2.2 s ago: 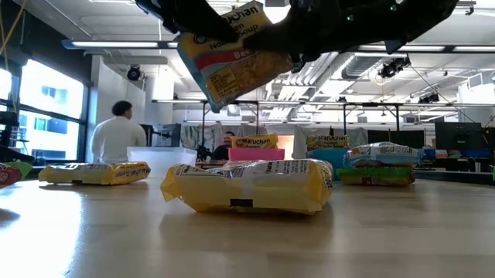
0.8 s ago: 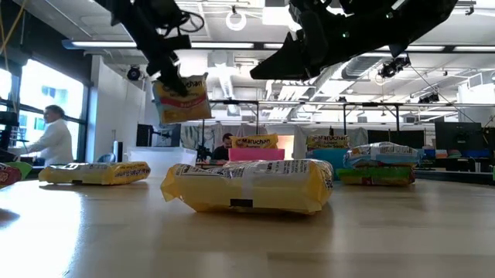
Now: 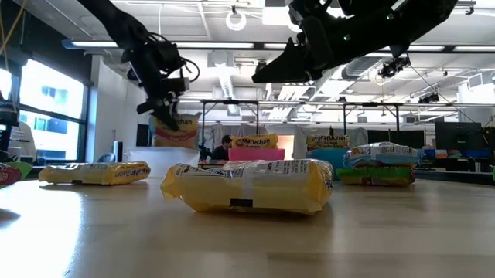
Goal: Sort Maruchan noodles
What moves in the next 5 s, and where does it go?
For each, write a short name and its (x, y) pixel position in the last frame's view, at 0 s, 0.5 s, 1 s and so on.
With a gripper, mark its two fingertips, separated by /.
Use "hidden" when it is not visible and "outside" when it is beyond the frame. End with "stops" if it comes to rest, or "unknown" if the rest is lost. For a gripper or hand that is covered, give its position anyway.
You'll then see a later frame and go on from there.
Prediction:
yellow and blue beef ramen packet: (175, 134) (173, 131) (171, 132) (177, 139) (184, 143) (186, 144) stops
translucent white plastic bin: (162, 162) (162, 162) (162, 162) (159, 162) (172, 162) (179, 148) (179, 148) (179, 156) (178, 163) stops
robot's left gripper: (178, 128)/(176, 129) (176, 125)/(174, 126) (173, 125)/(171, 127) (179, 133)/(177, 134) (187, 136)/(185, 138) (190, 140)/(188, 143) (192, 139)/(190, 142) (190, 136)/(189, 141) (192, 136)/(190, 141) (193, 141)/(192, 143) (191, 140)/(189, 144)

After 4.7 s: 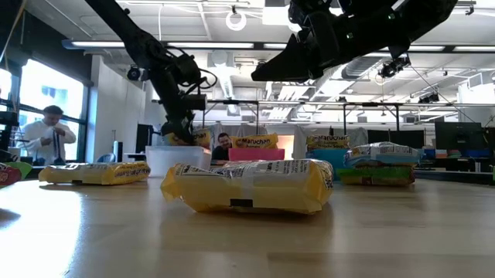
robot's left gripper: (193, 142)/(192, 144) (192, 136)/(191, 140) (193, 131)/(192, 133) (190, 134)/(190, 134) (193, 137)/(193, 137) (192, 137)/(191, 139) (196, 125)/(196, 127) (198, 125)/(198, 126) (187, 138)/(187, 139) (189, 139)/(189, 139) (186, 137)/(186, 137)

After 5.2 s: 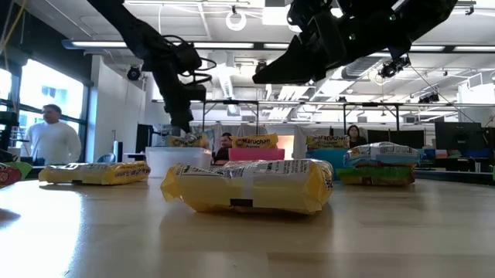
robot's left gripper: (187, 131)/(187, 131) (199, 136)/(199, 136) (211, 125)/(211, 125) (205, 103)/(205, 103) (196, 97)/(196, 97) (162, 120)/(162, 120) (80, 89)/(80, 89) outside outside outside outside
robot's right gripper: (254, 78)/(254, 78) (254, 80)/(254, 80) (256, 87)/(256, 87) (231, 104)/(231, 104) (229, 106)/(229, 106) (232, 113)/(232, 113) (232, 115)/(232, 115) (236, 123)/(236, 123) (237, 125)/(237, 125) (237, 127)/(237, 127) (235, 122)/(235, 122)

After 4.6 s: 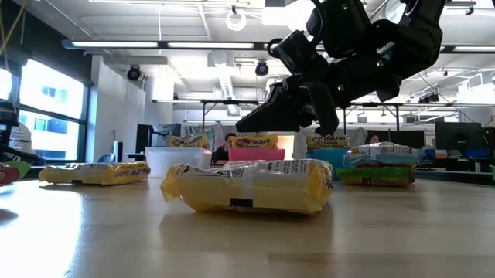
robot's left gripper: outside outside outside outside outside outside outside outside outside outside (31, 37)/(31, 37)

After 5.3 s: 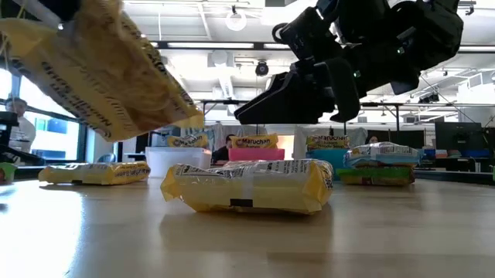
yellow Maruchan ramen packet: (102, 73) (159, 79) (194, 110) (215, 122) (226, 123) (229, 121) (217, 105) (218, 99) (229, 87) (230, 82) (231, 76)
robot's left gripper: (89, 27)/(89, 27) (144, 42)/(144, 42) (174, 96)/(174, 96) (221, 90)/(221, 90) (228, 96)/(228, 96) (219, 93)/(219, 93) (208, 77)/(208, 77) (210, 70)/(210, 70) (215, 61)/(215, 61) (219, 50)/(219, 50) (219, 38)/(219, 35)
robot's right gripper: (240, 117)/(236, 115) (245, 107)/(241, 105) (249, 107)/(245, 107) (261, 124)/(256, 118) (254, 122)/(250, 119) (250, 118)/(249, 112) (249, 109)/(244, 106) (238, 92)/(234, 94) (222, 65)/(230, 70) (222, 73)/(228, 78) (224, 75)/(227, 77)

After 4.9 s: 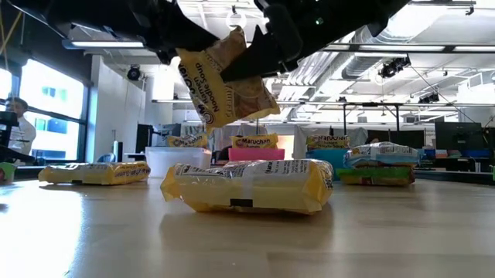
yellow Maruchan ramen packet: (227, 80) (245, 67) (263, 62) (286, 14) (284, 1) (283, 1) (276, 1) (268, 10) (248, 69) (243, 95) (243, 100)
robot's left gripper: (219, 43)/(220, 41) (213, 29)/(213, 25) (216, 23)/(215, 18) (238, 31)/(238, 25) (251, 6)/outside outside outside (254, 6)/(254, 2) (224, 76)/(224, 74) (221, 96)/(220, 95) (220, 96)/(220, 94)
robot's right gripper: (224, 75)/(226, 77) (246, 57)/(247, 58) (272, 50)/(273, 54) outside outside outside outside outside (295, 27)/(296, 36) (265, 49)/(266, 54) (233, 69)/(232, 72)

